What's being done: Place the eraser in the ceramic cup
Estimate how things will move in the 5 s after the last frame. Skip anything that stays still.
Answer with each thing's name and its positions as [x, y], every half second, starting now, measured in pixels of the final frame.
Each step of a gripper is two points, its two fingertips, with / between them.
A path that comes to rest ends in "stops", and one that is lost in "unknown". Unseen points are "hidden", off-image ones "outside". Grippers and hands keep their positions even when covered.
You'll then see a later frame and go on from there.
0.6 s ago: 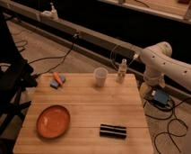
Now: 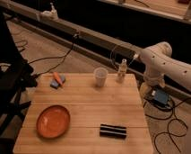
robot's right gripper: [145, 97]/[163, 87] [145, 97]/[163, 87] [145, 97]/[163, 87] [145, 97]/[163, 87] [133, 96]/[148, 84] [123, 110]/[133, 94] [122, 116]/[130, 98] [116, 123]/[122, 105] [114, 131]/[119, 112] [114, 135]/[118, 115] [116, 135]/[120, 115]

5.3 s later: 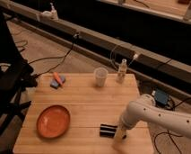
black eraser with white stripes: [113, 131] [113, 131] [112, 133] [110, 126] [110, 112] [110, 105] [107, 93] [103, 76] [100, 69] [100, 68] [102, 69]
robot's right gripper: [116, 137]/[122, 118] [115, 141]/[119, 125] [115, 135]/[116, 130] [114, 127]/[114, 126] [114, 110]/[115, 109] [114, 105]/[114, 104] [113, 97]/[113, 96] [107, 77]/[107, 76] [104, 70]/[105, 69] [104, 69]/[105, 68] [103, 71]/[106, 68]

